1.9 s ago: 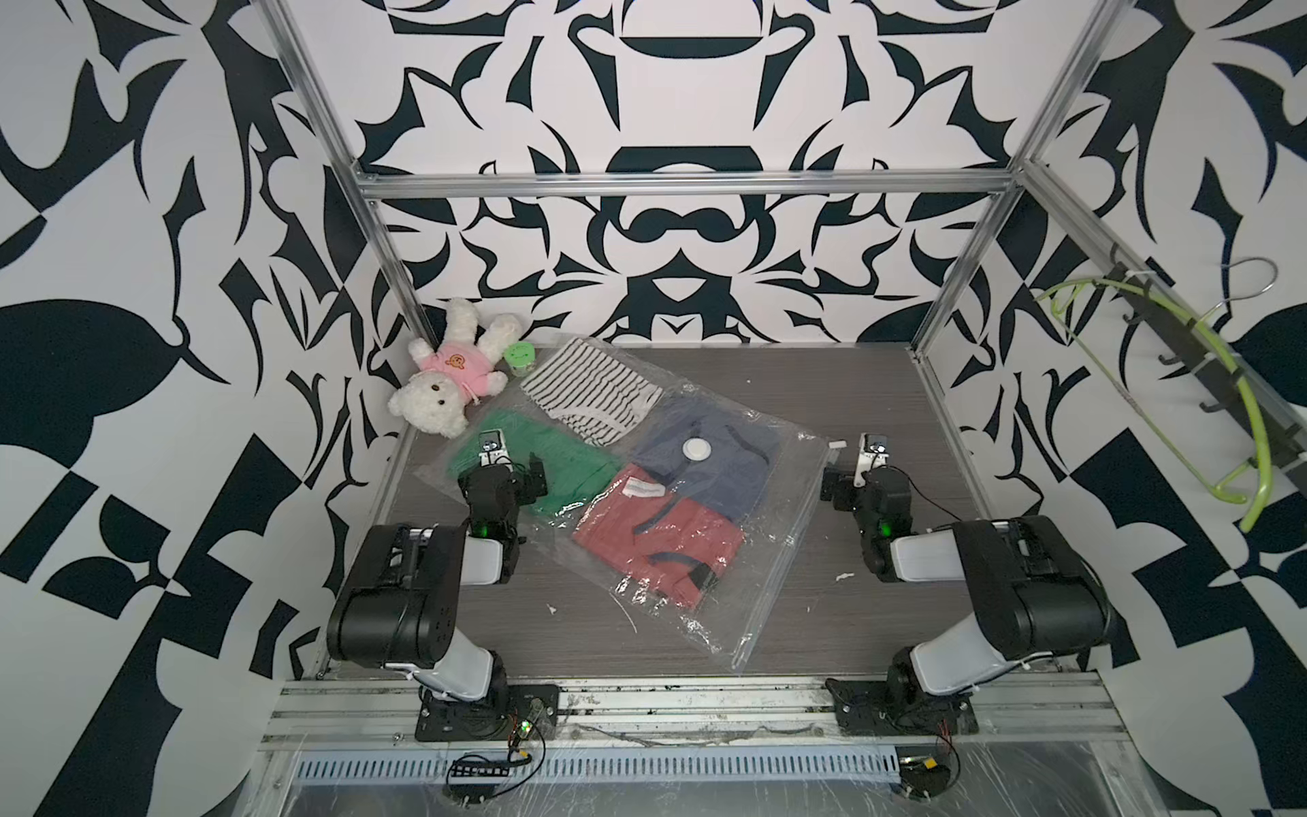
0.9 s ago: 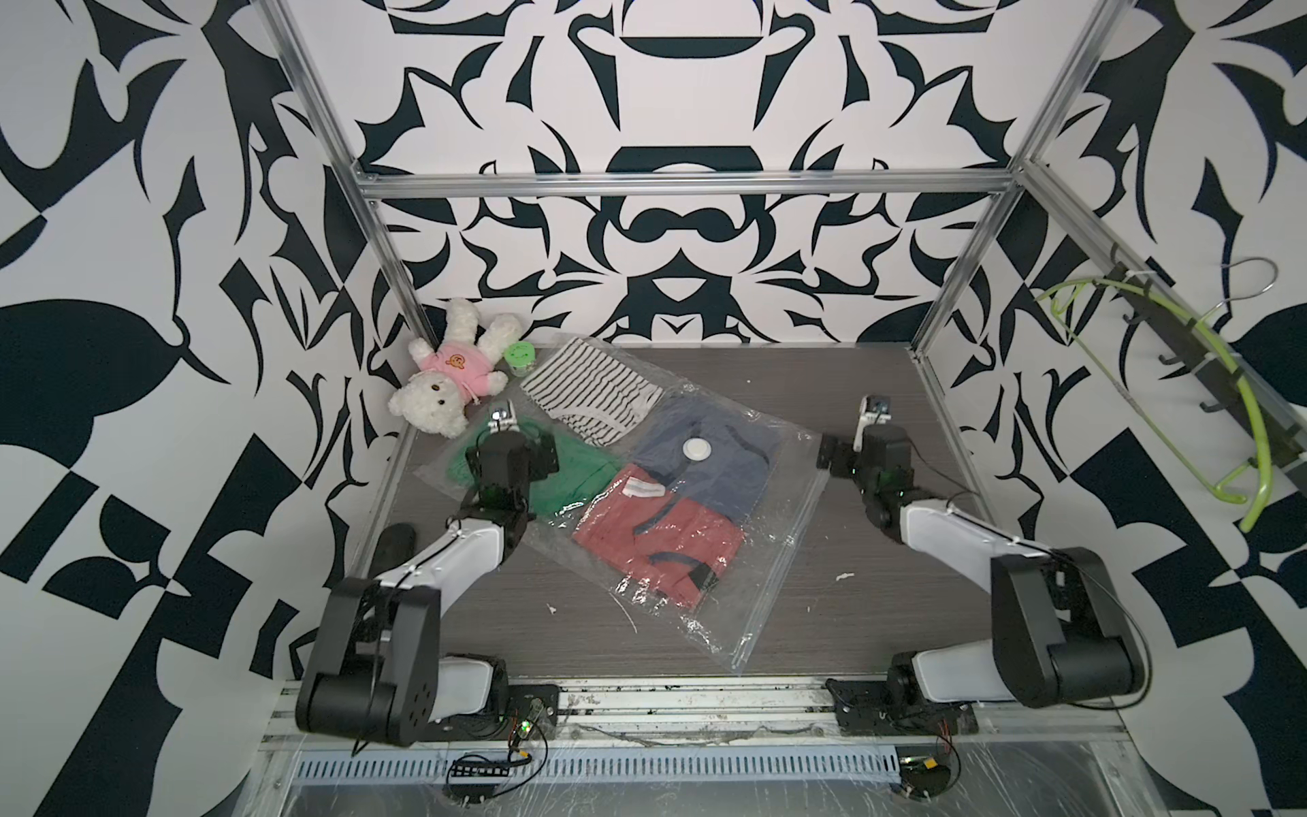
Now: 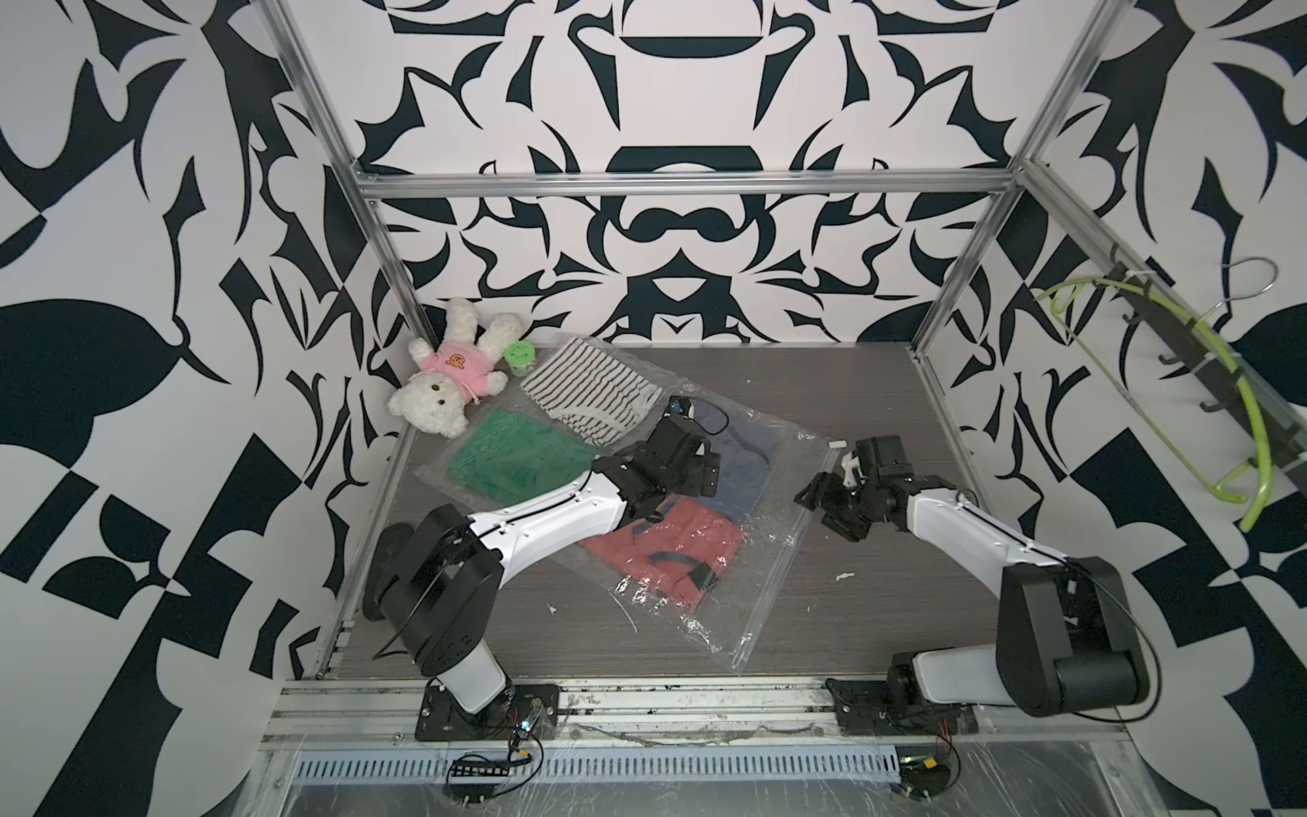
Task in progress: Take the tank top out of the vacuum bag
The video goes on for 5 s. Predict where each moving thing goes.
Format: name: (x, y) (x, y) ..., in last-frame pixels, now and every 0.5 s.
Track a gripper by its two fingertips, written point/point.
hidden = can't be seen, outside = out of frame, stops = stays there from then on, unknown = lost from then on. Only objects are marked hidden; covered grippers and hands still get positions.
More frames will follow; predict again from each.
robot's left gripper: (664, 456)/(713, 465) (659, 461)/(709, 470) (657, 463)/(708, 473) (658, 465)/(709, 477) (712, 485)/(759, 518) (749, 493)/(794, 532) (750, 481)/(796, 515) (754, 487)/(757, 489) stops
robot's right gripper: (796, 500)/(821, 521) (793, 510)/(795, 511) (802, 508)/(815, 520) (800, 507)/(800, 507) (793, 482)/(794, 482) (786, 466)/(786, 467) (785, 461)/(785, 461) (788, 461)/(788, 462) (800, 472)/(813, 492) (760, 488)/(772, 506) (745, 474)/(753, 494)

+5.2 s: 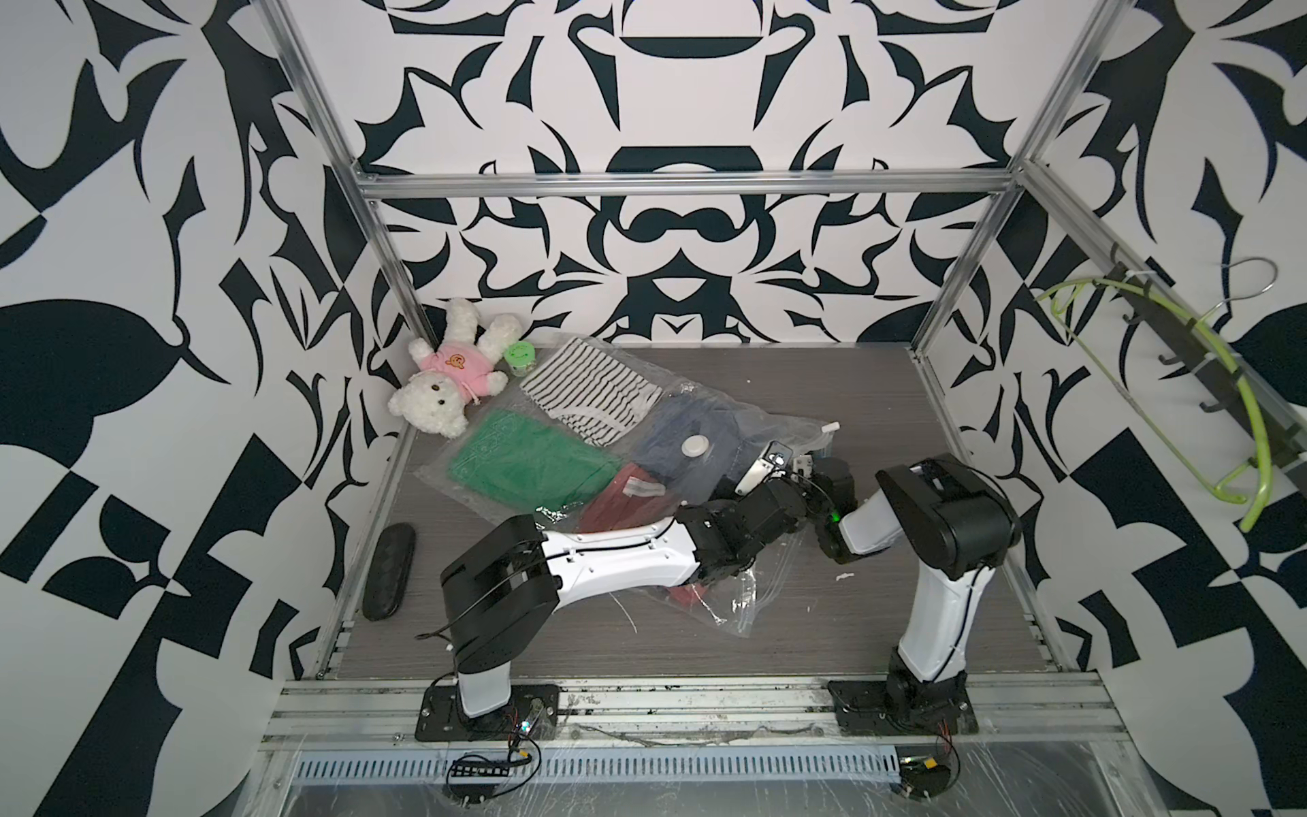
blue tank top: (700, 451) (700, 451) (703, 452) (723, 459) (766, 479) (798, 490) (824, 502) (843, 508) (873, 515) (887, 514) (899, 502)
red tank top: (658, 537) (658, 537) (659, 537) (665, 536) (675, 538) (680, 539) (683, 538) (684, 536) stops
robot's left gripper: (751, 479)/(752, 480) (749, 480)/(750, 481) (741, 477)/(742, 477) (733, 468)/(733, 469) (734, 469)/(735, 470) (734, 471)/(735, 472) (733, 467)/(734, 468) (727, 467)/(728, 468) (719, 460)/(720, 460) (707, 455)/(708, 455) (699, 451)/(700, 451)
robot's right gripper: (736, 470)/(742, 487) (734, 478)/(734, 479) (742, 475)/(742, 477) (756, 479)/(757, 481) (784, 497)/(785, 498) (823, 499)/(825, 501) (859, 518)/(861, 519) (894, 521)/(896, 523) (932, 530)/(933, 532) (940, 524)/(941, 526) (943, 490)/(964, 512)

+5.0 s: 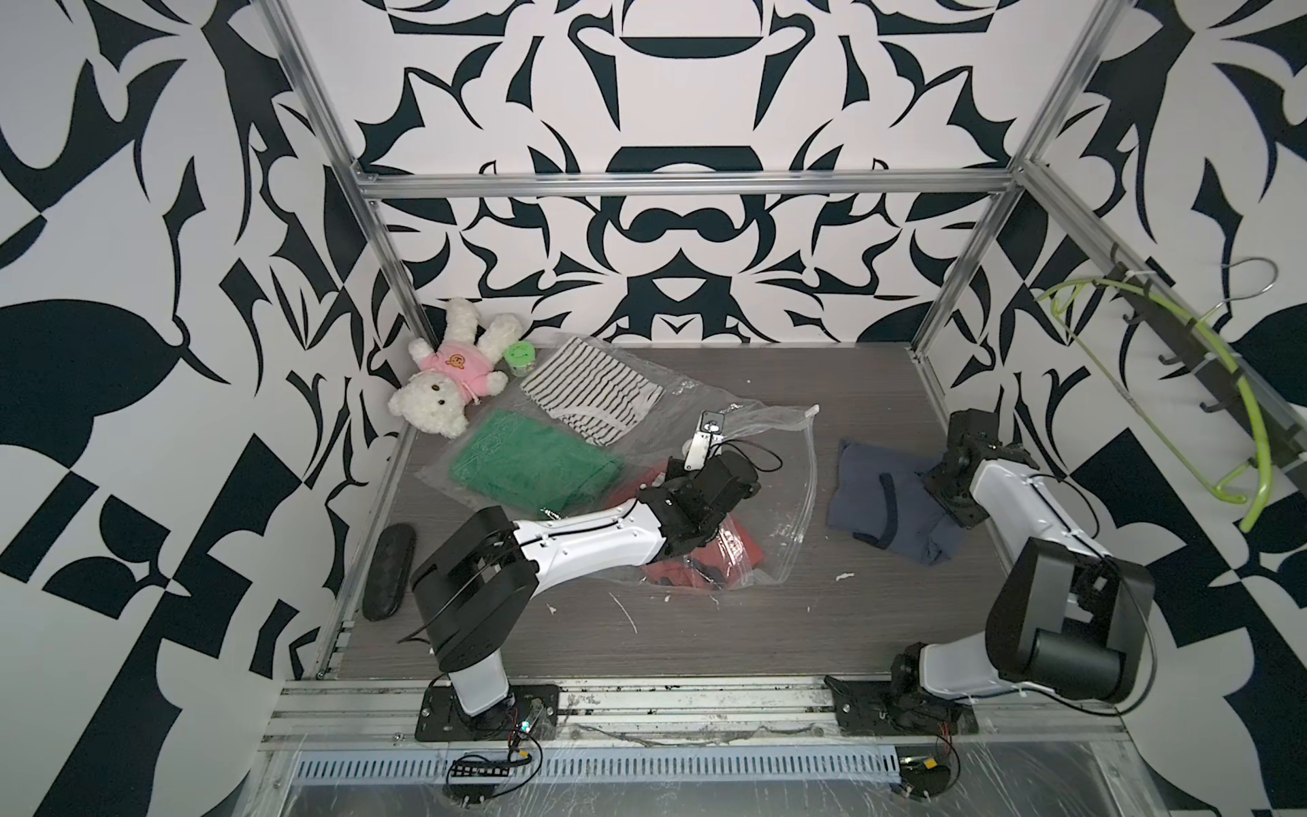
blue tank top: (899, 502) (903, 502) (907, 502) (891, 468) (860, 431) (852, 413) (856, 397) (858, 388) stops
robot's right gripper: (945, 495)/(963, 513) (928, 469)/(960, 500) (895, 505)/(929, 534) (869, 469)/(902, 487) (844, 435)/(876, 447) (846, 418)/(877, 429) (852, 394)/(880, 408) (857, 383)/(875, 399) (816, 350)/(849, 356) (820, 402)/(853, 402) (821, 396)/(852, 400)

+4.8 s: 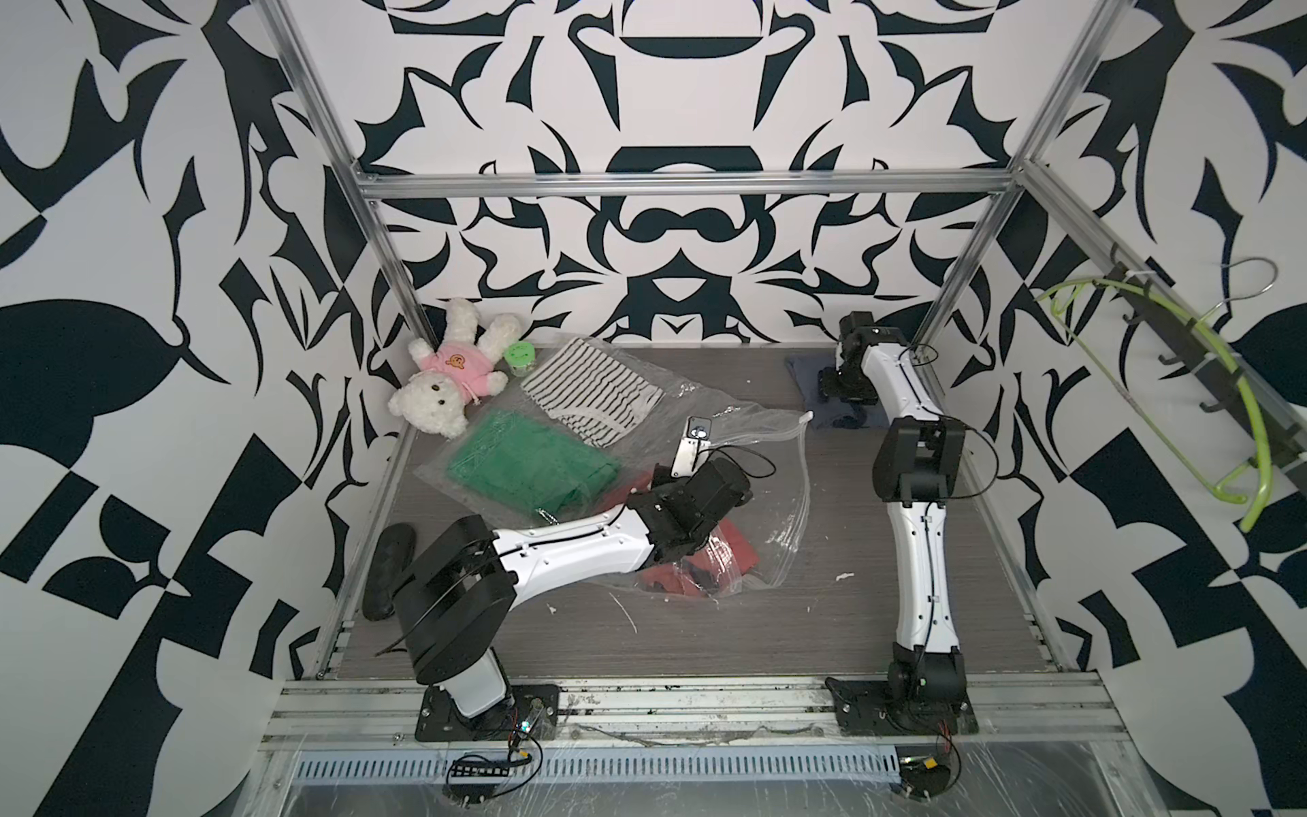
red tank top: (678, 533) (678, 533) (678, 533) (678, 533) (678, 533) (677, 533) (672, 532) (664, 527) (673, 521) (701, 517) (732, 521)
robot's left gripper: (684, 457)/(685, 457) (681, 458)/(682, 458) (684, 457)/(684, 457) (699, 455)/(700, 455) (714, 460)/(715, 460) stops
robot's right gripper: (822, 400)/(854, 401) (820, 387)/(850, 392) (824, 353)/(860, 357) (783, 461)/(819, 466) (739, 528)/(769, 537) (733, 548)/(764, 561) (718, 549)/(740, 558) (724, 538)/(726, 539) (733, 521)/(735, 522) (773, 509)/(776, 510) (792, 512)/(793, 512)

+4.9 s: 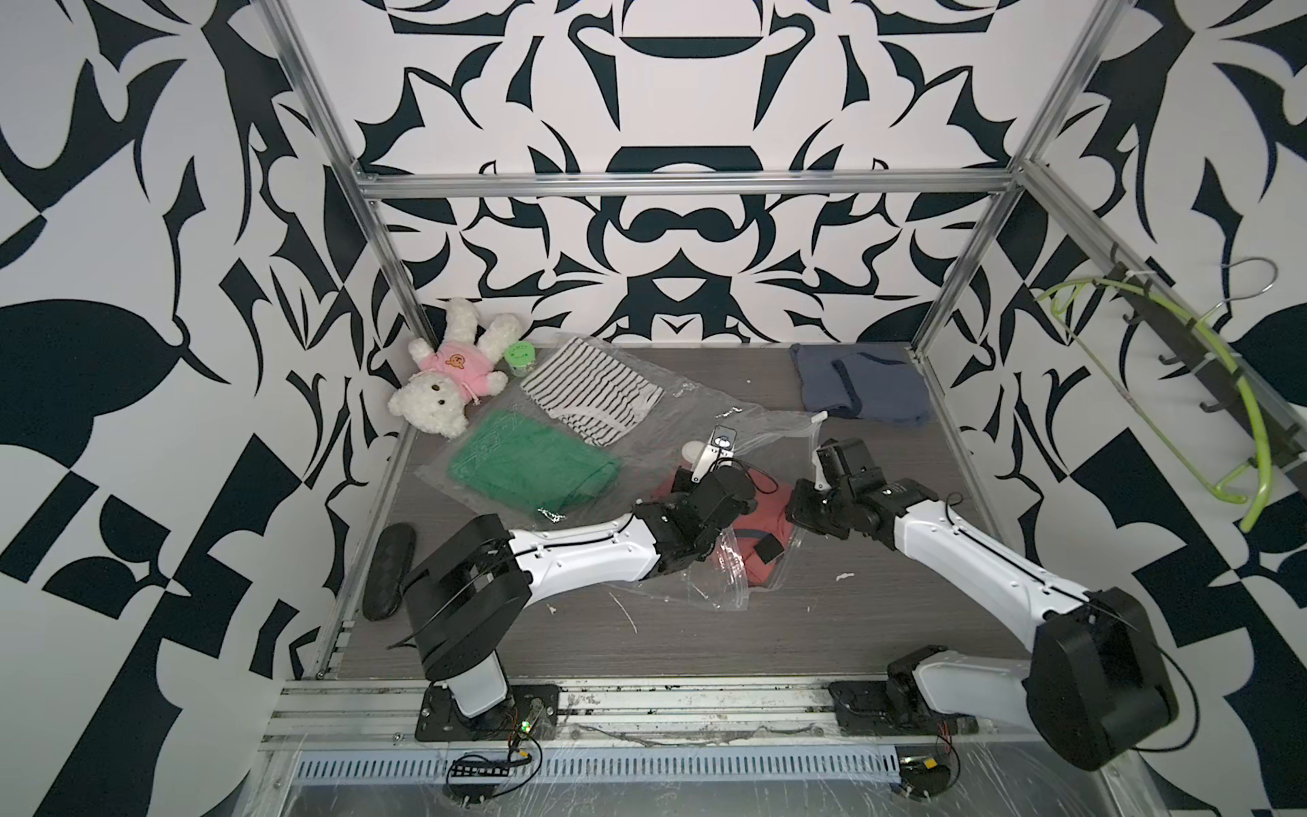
red tank top: (729, 521) (744, 522) (762, 524) (783, 527) (805, 529) (825, 529) (854, 531) (868, 528) stops
robot's right gripper: (787, 511)/(790, 512) (805, 514)/(808, 515) (822, 517)/(824, 518) (848, 527)/(850, 528) (871, 530)/(873, 532) (899, 517)/(901, 518) (922, 516)/(925, 517) (928, 511)/(930, 512) (931, 476)/(960, 498) (830, 471)/(873, 496) (822, 500)/(862, 527)

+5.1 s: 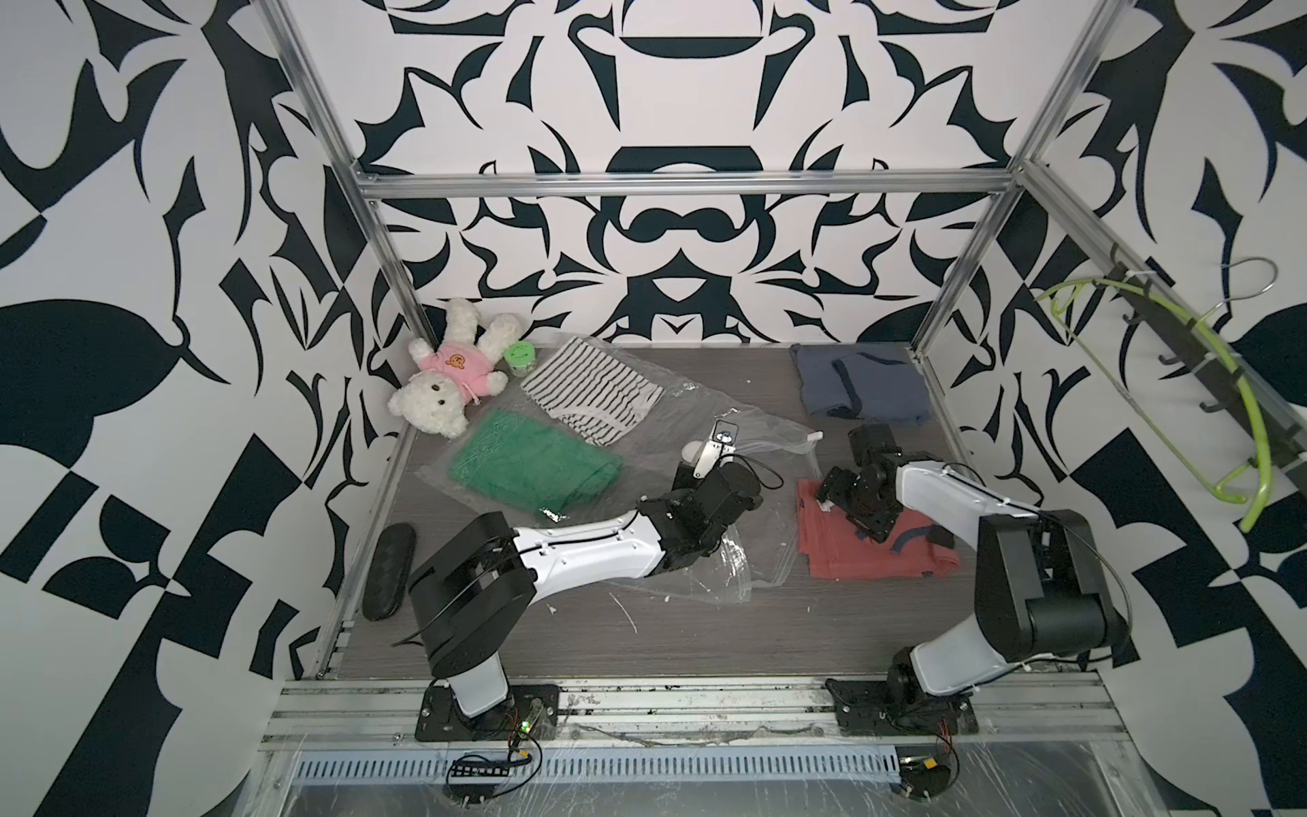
red tank top: (876, 527) (895, 523) (895, 515) (887, 488) (882, 470) (881, 470) (879, 467) (878, 459) stops
robot's right gripper: (824, 500)/(864, 528) (851, 490)/(886, 522) (853, 483)/(888, 514) (845, 464)/(879, 491) (828, 447)/(862, 470) (828, 437)/(866, 455) (844, 461)/(885, 473) (851, 453)/(890, 467) (853, 443)/(893, 454) (864, 438)/(906, 451) (876, 458)/(912, 483)

